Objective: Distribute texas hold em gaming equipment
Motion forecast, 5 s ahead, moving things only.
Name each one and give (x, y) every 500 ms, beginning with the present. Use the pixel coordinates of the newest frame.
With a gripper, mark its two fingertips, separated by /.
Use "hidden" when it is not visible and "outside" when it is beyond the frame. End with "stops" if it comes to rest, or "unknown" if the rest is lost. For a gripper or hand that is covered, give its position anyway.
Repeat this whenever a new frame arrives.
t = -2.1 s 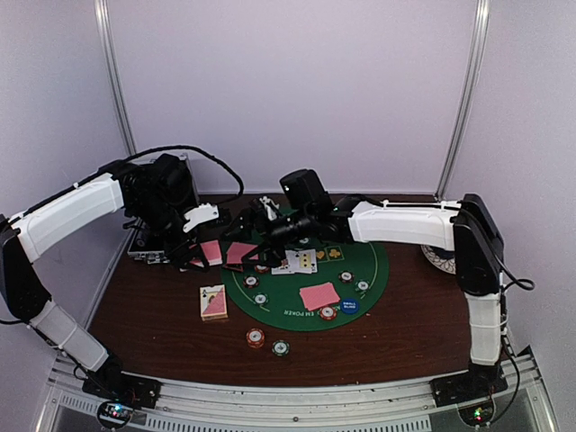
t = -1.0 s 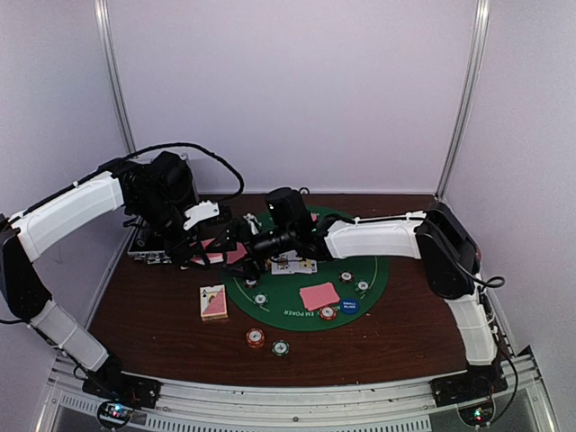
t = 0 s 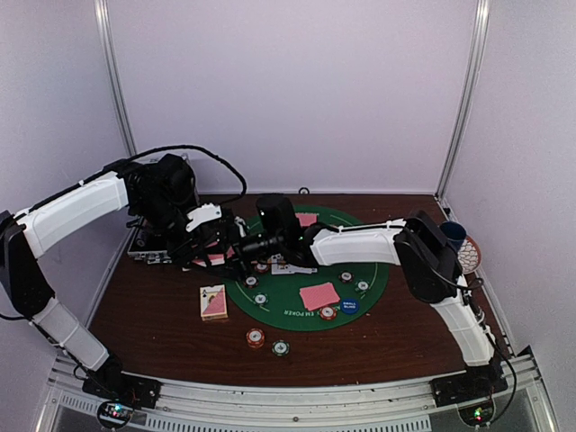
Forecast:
red-backed number card: (208, 253) (212, 253) (216, 253) (218, 252) (229, 243) (289, 211) hidden hidden hidden hidden (321, 255)
robot's right gripper: (197, 251)/(209, 272) (207, 253)/(217, 269) (212, 252)/(221, 268) (220, 245)/(227, 257) (234, 245)/(235, 245) (298, 213)/(298, 213) (325, 235)/(325, 234) (322, 237)/(322, 237) (320, 256)/(322, 245) (319, 267)/(326, 237) (304, 206)/(334, 180)

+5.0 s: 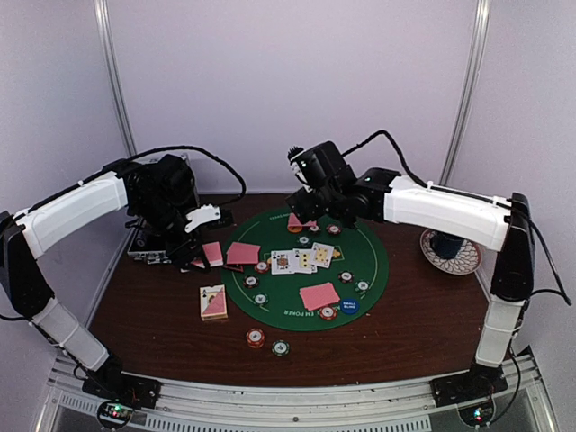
red-backed playing card: (207, 253) (207, 253) (207, 253) (207, 251) (207, 250) (207, 250) (208, 251) (218, 251) (220, 249) (254, 233) (298, 230)
robot's right gripper: (298, 201)/(332, 180) (244, 224)/(274, 233) (227, 230)/(251, 250) (218, 237)/(240, 260) (218, 247)/(238, 270) (205, 247)/(222, 272) (201, 247)/(214, 270) (217, 248)/(227, 264) (227, 243)/(232, 252) (245, 236)/(245, 236) (310, 215)/(310, 215)

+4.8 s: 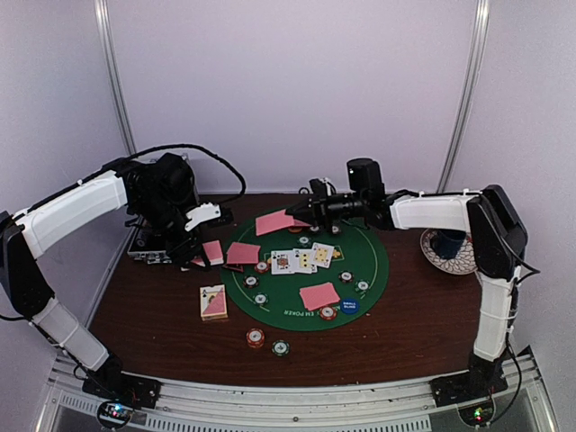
red-backed playing card: (275, 222) (334, 241) (336, 246) (336, 250) (337, 253) (337, 253) (337, 253) (337, 253) hidden hidden hidden
robot's right gripper: (286, 214)/(286, 214) (342, 231)/(342, 231) (350, 237)/(350, 237) (349, 237)/(364, 243) (280, 233)/(303, 241) (242, 238)/(263, 255) (220, 248)/(238, 269) (202, 246)/(216, 269) (210, 254)/(220, 270) (216, 250)/(221, 259) (219, 250)/(222, 256)

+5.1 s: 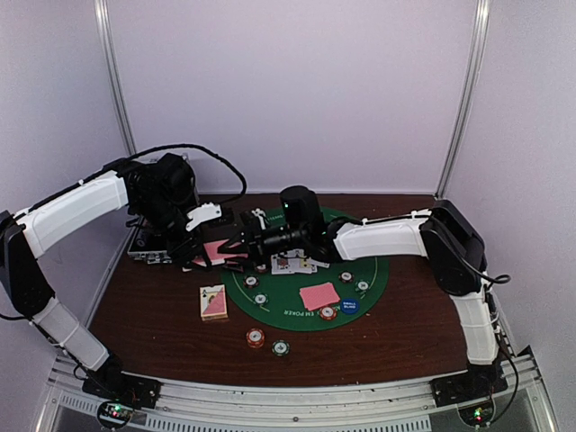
red-backed card deck: (207, 255) (207, 255) (206, 257) (201, 262) (189, 270) (174, 285) (170, 299) (174, 306) (173, 314) stops
red-backed playing card: (219, 250) (220, 248) (246, 235) (291, 229) (328, 248) (331, 259) stops
robot's left gripper: (207, 250)/(210, 269) (206, 250)/(210, 269) (206, 250)/(209, 269) (201, 256)/(205, 275) (185, 265)/(190, 283) (165, 279)/(172, 296) (166, 295)/(172, 313) (170, 302)/(177, 319) (170, 297)/(180, 322) (171, 250)/(190, 272) (169, 254)/(193, 269)
robot's right gripper: (220, 250)/(223, 256) (228, 244)/(231, 250) (238, 243)/(238, 243) (308, 219)/(308, 220) (339, 251)/(339, 251) (338, 251)/(338, 251) (342, 258)/(353, 263) (349, 236)/(366, 242) (358, 232)/(387, 239) (408, 231)/(442, 232) (428, 239)/(461, 237)

